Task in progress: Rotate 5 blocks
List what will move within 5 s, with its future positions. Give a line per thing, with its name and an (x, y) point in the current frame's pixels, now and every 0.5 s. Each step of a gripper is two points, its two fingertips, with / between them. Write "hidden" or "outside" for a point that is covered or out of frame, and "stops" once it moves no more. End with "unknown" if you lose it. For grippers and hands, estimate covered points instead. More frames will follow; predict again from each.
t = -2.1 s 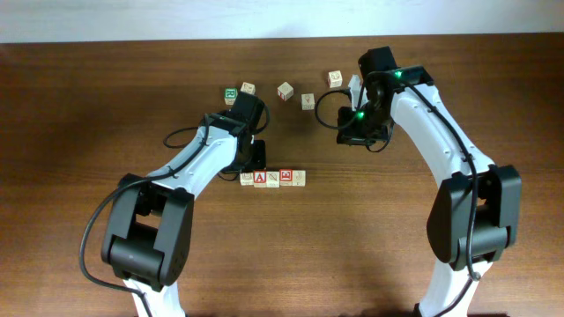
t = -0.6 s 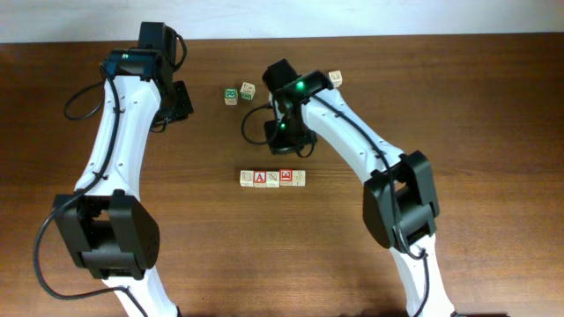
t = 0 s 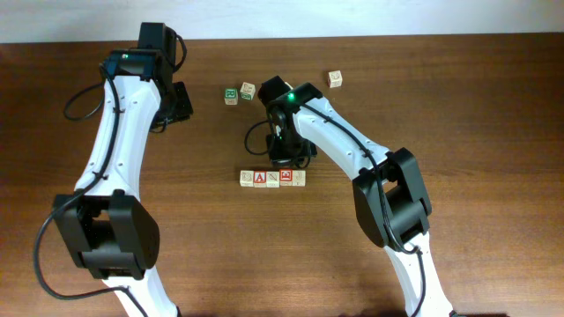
robot's left gripper: (159, 121)/(176, 116) (158, 122)/(176, 117) (145, 127)/(188, 116) (148, 131)/(196, 120) (157, 131)/(206, 122) (175, 133)/(220, 139) (192, 136)/(233, 139) (215, 141)/(215, 141) (214, 160)/(214, 160) (227, 163)/(227, 163) (226, 166)/(226, 166)
robot's right gripper: (286, 165)/(286, 165) (286, 168)/(287, 168) (298, 112)/(305, 112) (337, 62)/(358, 60) (351, 133)/(372, 132) (333, 139)/(344, 139) (337, 149)/(339, 150) (338, 164)/(339, 164) (337, 172)/(338, 172) (343, 171)/(343, 172) (353, 165)/(353, 165)

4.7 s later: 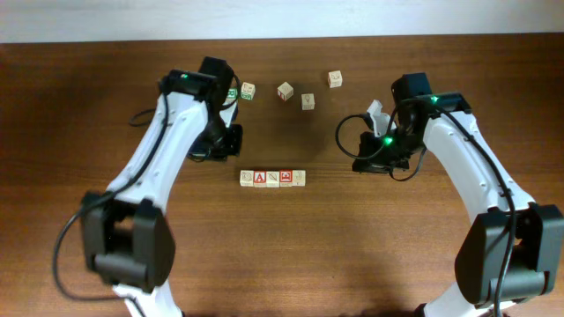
robot's left gripper: (225, 160)/(225, 160) (228, 165)/(228, 165) (232, 165)/(232, 165) (236, 159)/(236, 159) (237, 163)/(237, 163) (232, 177)/(232, 177) (228, 169)/(228, 169) (229, 176)/(229, 176) (231, 176)/(231, 176) stops
robot's right gripper: (354, 169)/(354, 169) (351, 166)/(351, 166) (345, 169)/(345, 169) (343, 167)/(343, 167) (341, 164)/(341, 164) (332, 169)/(332, 169) (321, 170)/(322, 170) (318, 171)/(319, 171) (315, 175)/(315, 175) stops

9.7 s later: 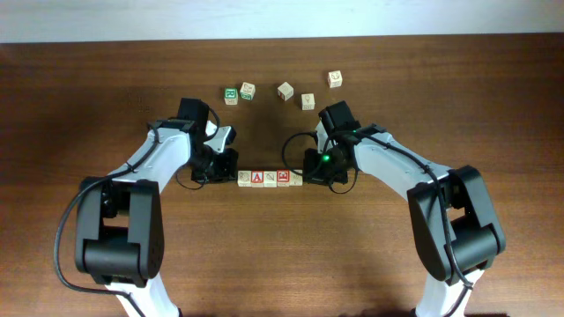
cream block with round picture: (244, 179) (240, 178) (236, 177) (233, 176) (231, 176) (231, 176) (234, 178) (238, 178) (242, 182) stops
red A block: (256, 179) (253, 178) (249, 177) (245, 177) (243, 176) (243, 176) (246, 178) (250, 180) (255, 183) stops
cream block with diagonal picture: (270, 179) (266, 179) (262, 179) (258, 178) (255, 176) (256, 177) (259, 179) (264, 181) (268, 184) stops
red E block: (283, 178) (279, 178) (275, 179) (271, 178) (267, 174) (269, 176) (272, 179) (277, 182) (280, 184) stops
cream block with blue 5: (296, 178) (292, 179) (288, 179) (284, 179) (281, 174) (282, 176) (285, 180) (289, 183) (293, 184) stops
robot's left gripper: (235, 178)/(235, 178) (235, 176)/(235, 176) (231, 175)/(231, 175) (225, 173)/(225, 173) (223, 174)/(223, 174) (223, 174)/(223, 174) (226, 175)/(226, 175) (229, 175)/(229, 175) (234, 179)/(234, 179) (225, 181)/(225, 181) (235, 177)/(235, 177)
robot's right gripper: (304, 180)/(304, 180) (304, 180)/(304, 180) (298, 179)/(298, 179) (291, 184)/(291, 184) (288, 173)/(288, 173) (290, 178)/(290, 178) (293, 182)/(294, 182) (297, 187)/(304, 187) (304, 187)/(311, 187) (310, 187)/(314, 187) (314, 175)/(314, 175)

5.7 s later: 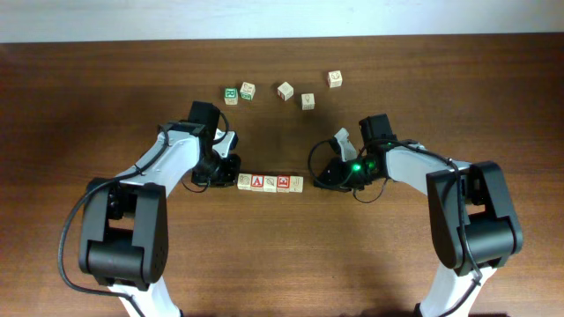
cream block with round picture: (244, 181) (245, 181) (245, 181) (245, 181) (243, 181) (237, 181) (230, 182) (229, 182) (240, 184) stops
red A block: (257, 182) (258, 182) (258, 182) (258, 182) (256, 182) (250, 181) (241, 180) stops
cream block with diagonal picture: (271, 183) (271, 183) (271, 183) (271, 183) (269, 183) (263, 182) (253, 179) (247, 175) (244, 176) (241, 175) (239, 175)
red E block: (283, 184) (285, 184) (285, 184) (285, 184) (282, 183) (275, 181) (264, 177) (256, 171) (247, 170) (243, 170) (239, 169)
cream block with blue 5: (296, 184) (298, 184) (298, 184) (298, 184) (295, 183) (289, 180) (277, 175) (265, 167) (249, 165) (245, 164) (239, 163)
robot's right gripper: (316, 184)/(316, 184) (315, 182)/(315, 182) (308, 185)/(308, 185) (308, 186)/(308, 186) (305, 187)/(305, 187) (300, 184)/(300, 184) (285, 174)/(285, 174) (269, 166)/(269, 166) (251, 165)/(251, 165) (249, 164)/(249, 164) (240, 164)/(241, 164)

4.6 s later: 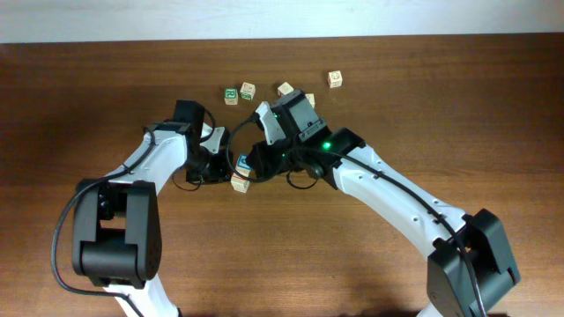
robot's left gripper: (227, 178)/(227, 178) (227, 178)/(227, 178) (218, 174)/(218, 174) (217, 172)/(217, 172) (199, 136)/(199, 136) (136, 179)/(195, 190) (134, 205)/(193, 217) (134, 205)/(193, 217) (134, 205)/(193, 217) (134, 205)/(193, 217) (109, 167)/(175, 178)
robot's right gripper: (248, 163)/(248, 163) (241, 164)/(241, 164) (241, 163)/(241, 163) (240, 161)/(240, 161) (254, 105)/(259, 102) (393, 123)/(460, 99) (542, 235)/outside (440, 135)/(506, 131) (392, 191)/(438, 186) (388, 197)/(433, 191) (388, 197)/(433, 191)

